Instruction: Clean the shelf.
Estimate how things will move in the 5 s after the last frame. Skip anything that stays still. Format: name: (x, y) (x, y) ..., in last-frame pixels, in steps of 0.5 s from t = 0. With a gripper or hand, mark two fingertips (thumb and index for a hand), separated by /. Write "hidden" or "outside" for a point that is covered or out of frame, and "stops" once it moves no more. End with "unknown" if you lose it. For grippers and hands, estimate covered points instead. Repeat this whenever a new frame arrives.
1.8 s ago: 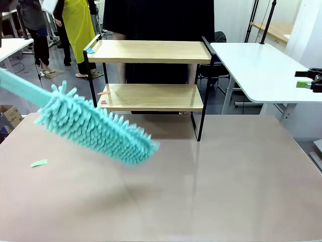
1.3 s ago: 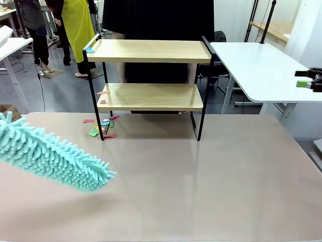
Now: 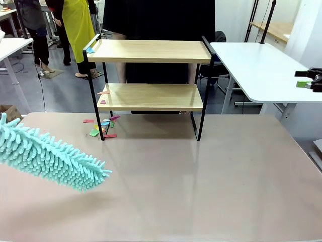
turquoise microfiber duster: (29, 150) (62, 140) (98, 132) (137, 127) (145, 126) (153, 125) (156, 124) (158, 123) stops
robot's left gripper: outside outside (14, 129)/(16, 125) (76, 132)/(78, 128) (87, 131)/(89, 128) (86, 129)/(87, 125) (94, 126)/(95, 122) stops
robot's right gripper: (296, 76)/(298, 85) (294, 50)/(300, 58) (264, 45)/(277, 52) (242, 69)/(257, 76) (240, 73)/(255, 79) (237, 81)/(249, 92) (226, 95)/(234, 109) (215, 105)/(224, 118) (211, 112)/(220, 124) (209, 118)/(218, 130) (206, 119)/(216, 131)

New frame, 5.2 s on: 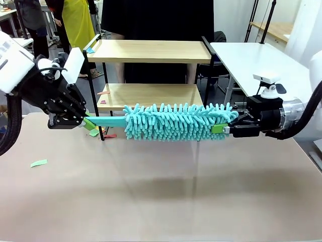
turquoise microfiber duster: (158, 122) (158, 122) (157, 123) (157, 125) (157, 126) (157, 126) (156, 105) (186, 28) (262, 2) (295, 6) (291, 25)
robot's left gripper: (94, 127)/(96, 124) (94, 127)/(95, 124) (94, 127)/(95, 123) (94, 132)/(98, 121) (44, 127)/(59, 104) outside stops
robot's right gripper: (204, 120)/(210, 128) (203, 123)/(206, 127) (203, 124)/(205, 127) (203, 126)/(205, 128) (203, 126)/(205, 128) (203, 126)/(205, 129) (206, 115)/(208, 118) (238, 38)/(240, 40) outside outside/(321, 7) (313, 39)/(309, 38)

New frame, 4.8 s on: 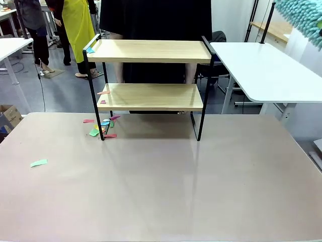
turquoise microfiber duster: (297, 10) (282, 47) (271, 72) (270, 76) (270, 76) (270, 76) (270, 76) (270, 76) (269, 75) (266, 73) (263, 76)
human hand: outside outside outside outside outside (261, 53)/(248, 75) (249, 56)/(240, 68) (252, 56)/(240, 68) (251, 56)/(240, 68) (246, 54)/(236, 67) (241, 59)/(232, 70)
robot's right gripper: outside (294, 62)/(291, 61) (282, 82)/(279, 81) (282, 82)/(279, 82) (282, 82)/(279, 82) (282, 82)/(279, 82) (282, 82)/(279, 81) (289, 84)/(276, 81) (310, 67)/(294, 62) outside outside

